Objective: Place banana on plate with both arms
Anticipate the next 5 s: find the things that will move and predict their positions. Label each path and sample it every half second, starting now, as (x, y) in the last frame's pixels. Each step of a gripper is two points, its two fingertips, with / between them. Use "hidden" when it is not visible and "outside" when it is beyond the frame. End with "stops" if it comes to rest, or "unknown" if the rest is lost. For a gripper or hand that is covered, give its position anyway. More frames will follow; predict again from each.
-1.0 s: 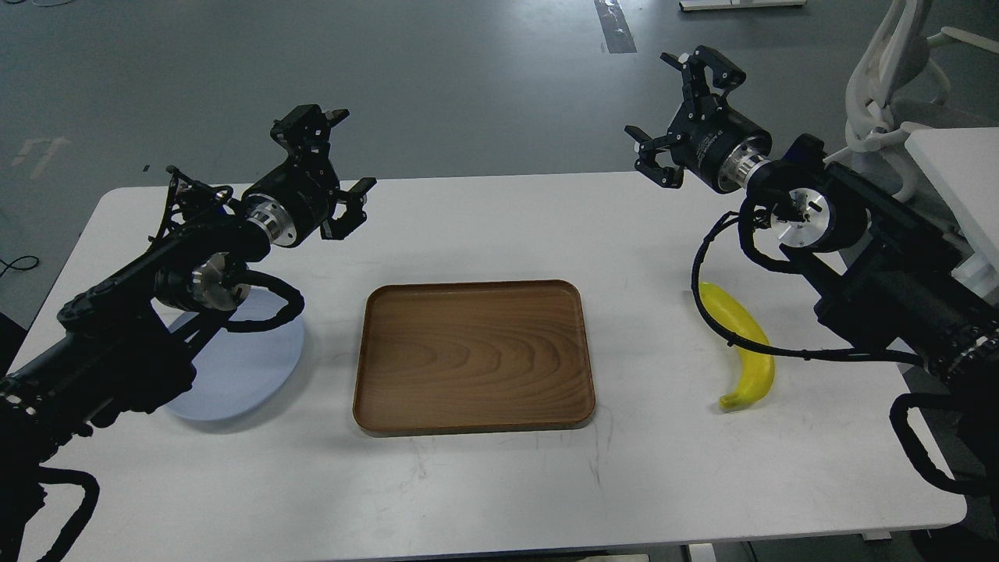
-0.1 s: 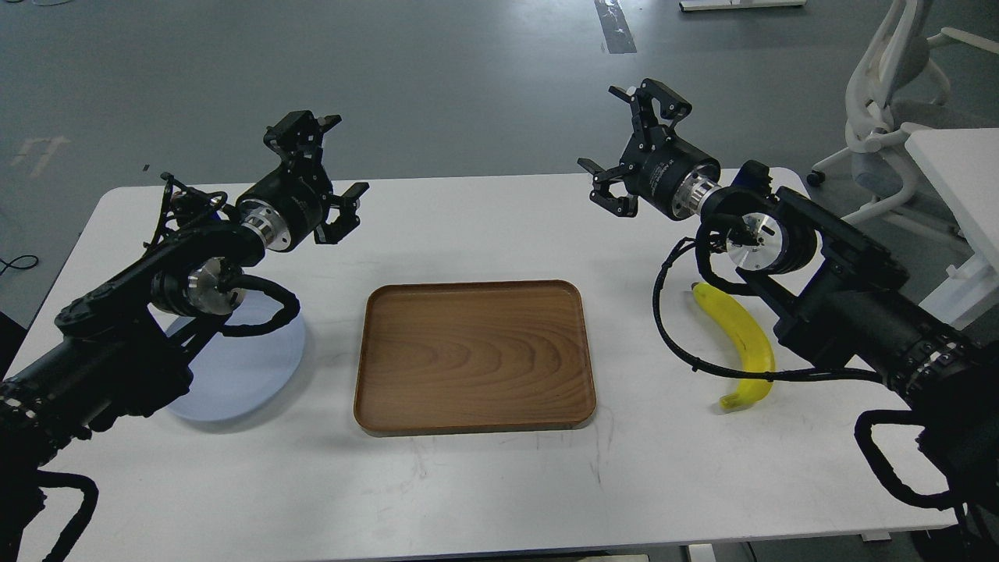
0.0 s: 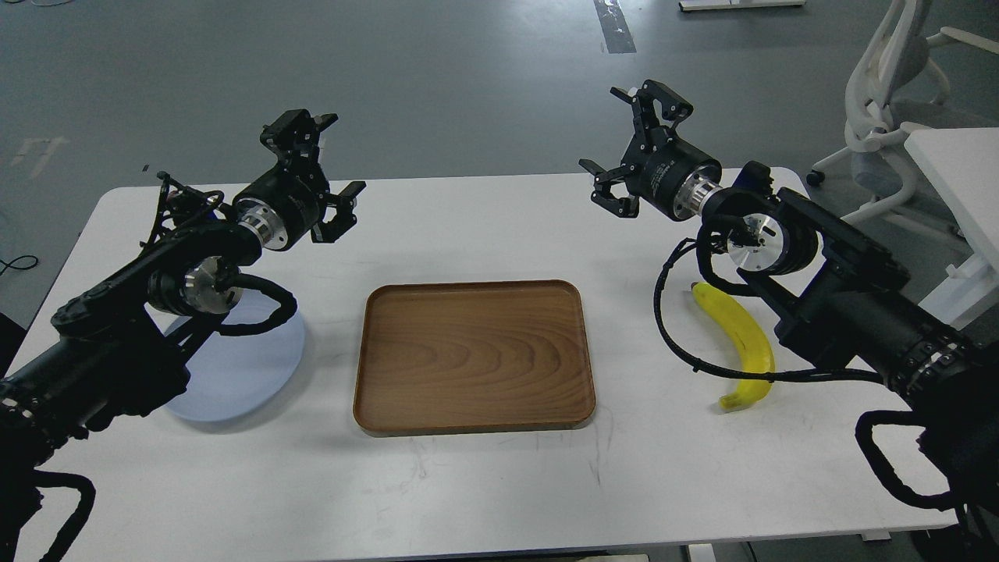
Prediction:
light blue plate: (229, 356) (229, 356) (229, 356) (229, 356) (229, 356) (229, 356) (229, 356) (229, 356) (229, 356) (219, 354) (262, 308)
robot's left gripper: (320, 112)/(350, 172) (299, 88)/(333, 149) (310, 86)/(337, 147) (316, 93)/(343, 153) (367, 144)/(332, 161) (221, 259)/(173, 265) (161, 325)/(111, 333) (165, 336)/(120, 344) (166, 341)/(150, 344) (144, 342)/(144, 342) (169, 304)/(169, 304)
robot's right gripper: (618, 93)/(586, 157) (617, 94)/(586, 158) (618, 96)/(587, 160) (618, 96)/(587, 160) (621, 115)/(590, 177) (617, 131)/(589, 192) (622, 130)/(593, 191) stops

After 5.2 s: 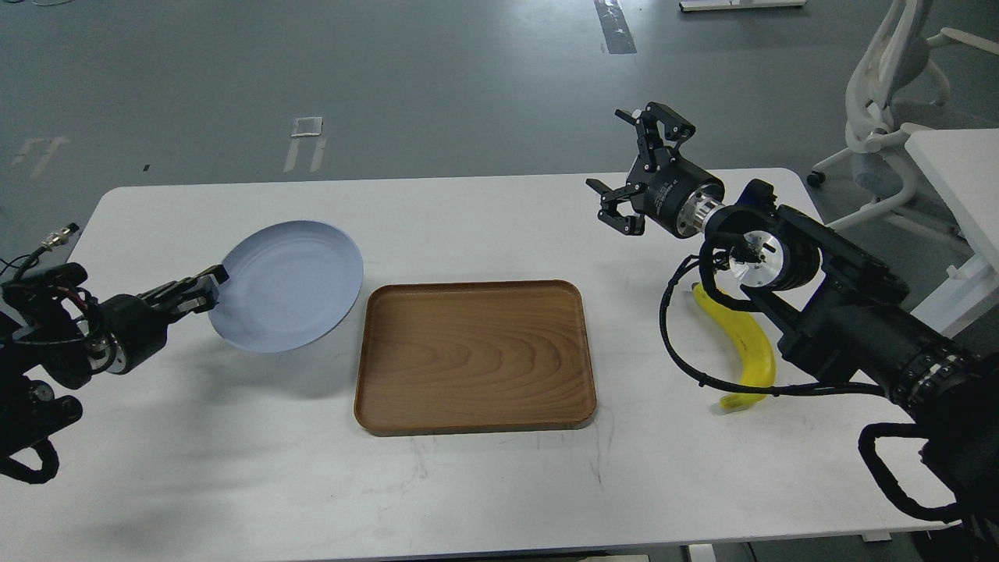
light blue plate: (286, 286) (451, 312) (475, 340) (479, 351) stops
yellow banana: (743, 342) (743, 342) (743, 342) (743, 342) (743, 342) (743, 342) (743, 342) (699, 309) (603, 294) (515, 315) (499, 329)
robot's left gripper: (210, 273)/(210, 273) (391, 269)/(391, 269) (421, 295)/(421, 295) (443, 312)/(405, 300) (404, 114)/(381, 151) (326, 23)/(356, 92) (322, 41)/(355, 108) (320, 49)/(353, 115) (320, 57)/(352, 122) (291, 52)/(324, 119) (288, 57)/(320, 123)
robot's right gripper: (621, 116)/(592, 178) (645, 90)/(613, 154) (657, 86)/(623, 149) (656, 85)/(623, 149) (641, 117)/(636, 178) (708, 272)/(758, 273) (737, 332)/(771, 328) (709, 314)/(712, 313) (568, 276)/(570, 274) (509, 312)/(511, 309) (472, 330)/(512, 295)

